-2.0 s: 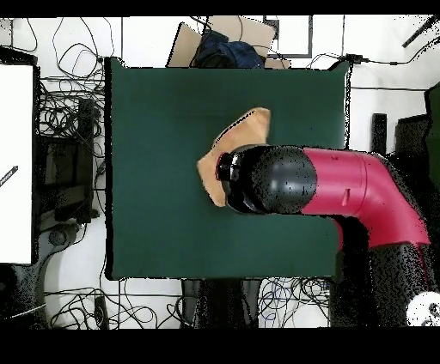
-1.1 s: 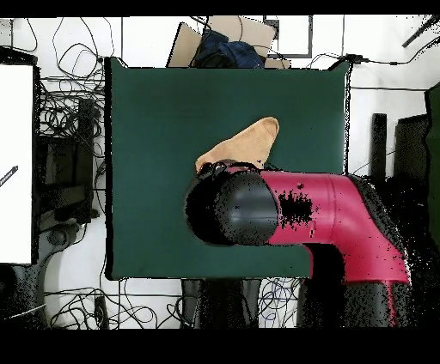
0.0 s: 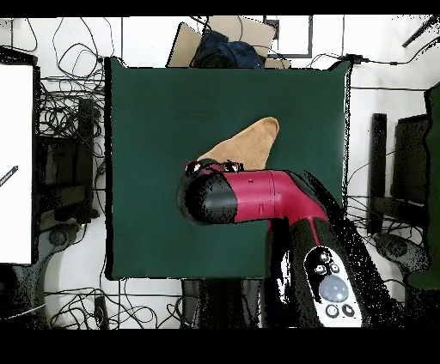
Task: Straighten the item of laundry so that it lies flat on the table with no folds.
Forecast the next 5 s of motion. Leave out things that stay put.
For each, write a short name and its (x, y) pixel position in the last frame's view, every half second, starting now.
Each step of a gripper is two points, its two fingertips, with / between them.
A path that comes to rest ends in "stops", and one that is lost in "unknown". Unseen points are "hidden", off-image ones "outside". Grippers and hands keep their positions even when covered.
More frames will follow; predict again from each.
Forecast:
gripper: (216, 164)/(216, 164) (219, 175)/(219, 175) (221, 183)/(221, 183) (213, 187)/(227, 187) (217, 188)/(231, 189) (214, 190)/(227, 190) (206, 191)/(219, 191) (206, 190)/(218, 190) (209, 191)/(221, 192) (211, 193)/(219, 194) (215, 193)/(215, 193)

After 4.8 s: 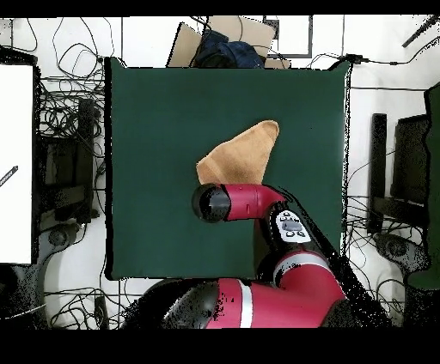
orange towel: (237, 168) (237, 168) (237, 168) (238, 167) (238, 166) (239, 166) (239, 165) (238, 161) (221, 162) (204, 169) (211, 171)
gripper: (217, 193)/(217, 193) (212, 193)/(215, 193) (207, 192)/(220, 192) (207, 192)/(219, 191) (218, 190)/(218, 191) (218, 191)/(218, 191) (215, 191)/(215, 191) (213, 185)/(213, 185) (185, 185)/(185, 185) (165, 190)/(165, 190) (178, 185)/(178, 185)

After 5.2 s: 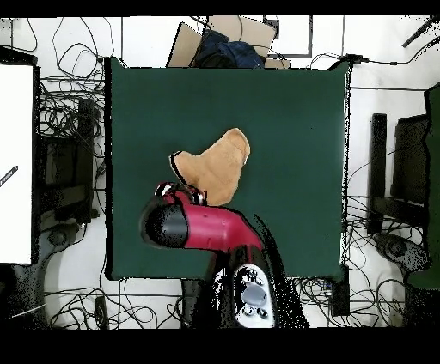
orange towel: (214, 172) (234, 174) (242, 178) (245, 180) (256, 188) (283, 199) (291, 196) stops
gripper: (184, 186)/(184, 186) (226, 197)/(226, 197) (253, 198)/(253, 198) (253, 193)/(253, 193) (271, 211)/(271, 211) (308, 222)/(308, 222) (307, 222)/(321, 228) (300, 218)/(315, 223) (293, 213)/(307, 217) (253, 204)/(268, 205) (235, 205)/(250, 205)

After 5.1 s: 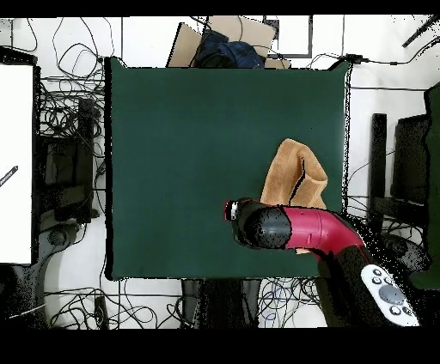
gripper: (234, 206)/(248, 206) (230, 209)/(243, 210) (234, 211)/(246, 213) (241, 210)/(253, 212) (246, 206)/(258, 208) (243, 205)/(255, 208) (237, 211)/(249, 213) (249, 204)/(261, 207) (265, 197)/(278, 200) (272, 197)/(286, 199) (274, 200)/(287, 202)

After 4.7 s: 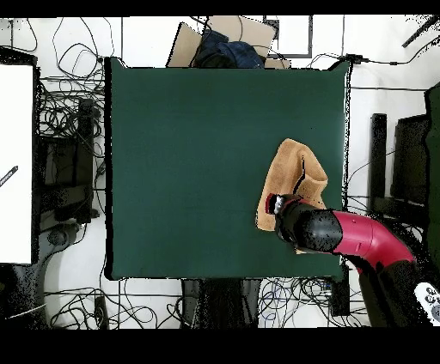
gripper: (274, 198)/(287, 200) (272, 202)/(286, 204) (263, 200)/(276, 201) (253, 200)/(266, 201) (241, 207)/(253, 207) (234, 212)/(246, 212) (248, 207)/(260, 207) (261, 207)/(273, 208) (250, 216)/(262, 216) (247, 218)/(259, 218) (248, 213)/(260, 213)

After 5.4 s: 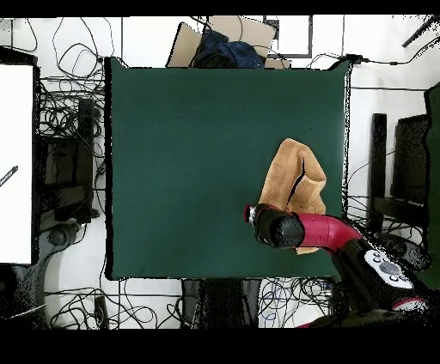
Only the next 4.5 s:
gripper: (248, 209)/(260, 209) (248, 209)/(260, 209) (250, 209)/(260, 209) (259, 209)/(259, 209) (254, 209)/(259, 209) (250, 211)/(262, 210) (250, 210)/(262, 210) (252, 210)/(263, 210) (262, 210)/(262, 210) (262, 210)/(262, 210)

